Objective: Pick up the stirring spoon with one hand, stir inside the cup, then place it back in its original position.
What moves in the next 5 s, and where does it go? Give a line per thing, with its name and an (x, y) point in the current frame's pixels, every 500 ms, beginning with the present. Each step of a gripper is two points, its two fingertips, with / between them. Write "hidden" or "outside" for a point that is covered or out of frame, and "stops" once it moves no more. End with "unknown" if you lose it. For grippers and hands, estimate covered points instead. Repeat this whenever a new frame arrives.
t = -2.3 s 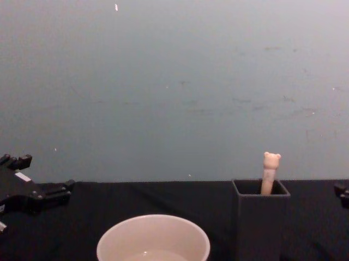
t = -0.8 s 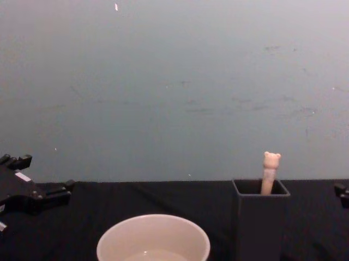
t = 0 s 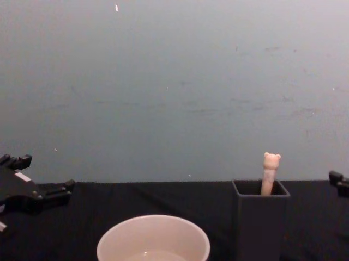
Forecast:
spoon with pink bear handle: (265, 207) (265, 207) (265, 207) (265, 207) (265, 207) (265, 207) (265, 207) (265, 205) (263, 198) (263, 183) (270, 139)
robot's right gripper: (335, 178)/outside (309, 159)/(339, 143) (274, 169)/(299, 153) (259, 170)/(283, 155) (249, 170)/(273, 157) (246, 173)/(270, 159) (248, 170)/(268, 159) (255, 167)/(263, 162) (257, 166)/(262, 163) (252, 142)/(257, 138) (265, 90)/(271, 87)

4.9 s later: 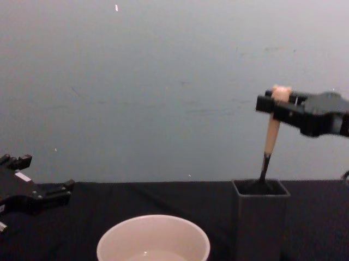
spoon with pink bear handle: (268, 148) (255, 114) (212, 121) (179, 160) (164, 192) (158, 201) (161, 205) (162, 216) (162, 222) (164, 208) (171, 202)
robot's right gripper: (262, 100)/(268, 97) (262, 55)/(268, 52) (203, 69)/(209, 65) (164, 115)/(171, 110) (149, 149)/(156, 143) (144, 160)/(151, 154) (150, 160)/(157, 154) (164, 162)/(171, 155) (139, 178)/(147, 171) (136, 162)/(143, 156) (157, 157)/(165, 151)

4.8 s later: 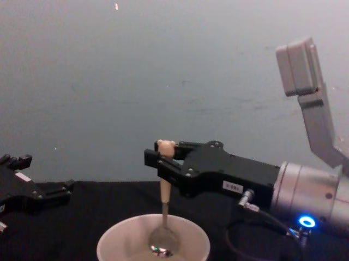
spoon with pink bear handle: (165, 199) (180, 208) (171, 216) (153, 209) (151, 210) (160, 217) (169, 223) (162, 214) (155, 204) (170, 203) (175, 219)
robot's right gripper: (150, 156)/(158, 150) (167, 162)/(174, 155) (152, 179)/(159, 172) (128, 171)/(136, 164) (142, 157)/(150, 151) (166, 161)/(173, 155) (162, 176)/(170, 169) (131, 176)/(139, 169) (140, 158)/(148, 152) (157, 158)/(165, 152) (160, 177)/(167, 170)

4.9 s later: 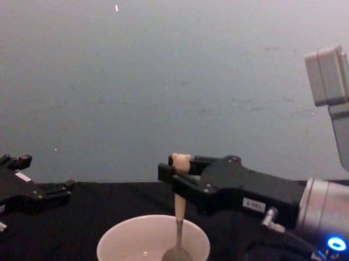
spoon with pink bear handle: (179, 215) (157, 227) (145, 212) (159, 200) (166, 198) (183, 147) (216, 116) (244, 106) (259, 116) (261, 138) (261, 166)
robot's right gripper: (164, 170)/(172, 164) (138, 185)/(146, 178) (124, 168)/(132, 162) (147, 159)/(155, 153) (151, 154)/(159, 149) (170, 102)/(178, 98) (202, 60)/(211, 57) (236, 55)/(244, 52) (249, 67)/(257, 64) (248, 83)/(255, 80) (249, 117)/(256, 114)

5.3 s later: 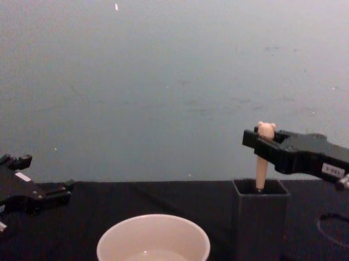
spoon with pink bear handle: (261, 182) (259, 198) (257, 208) (255, 209) (259, 208) (263, 207) stops
robot's right gripper: (249, 138)/(257, 135) (249, 156)/(257, 153) (246, 168)/(253, 165) (245, 169)/(253, 165) (236, 170)/(259, 162) (231, 173)/(265, 160) (255, 96)/(292, 86) (300, 137)/(342, 128) (290, 178)/(331, 166) stops

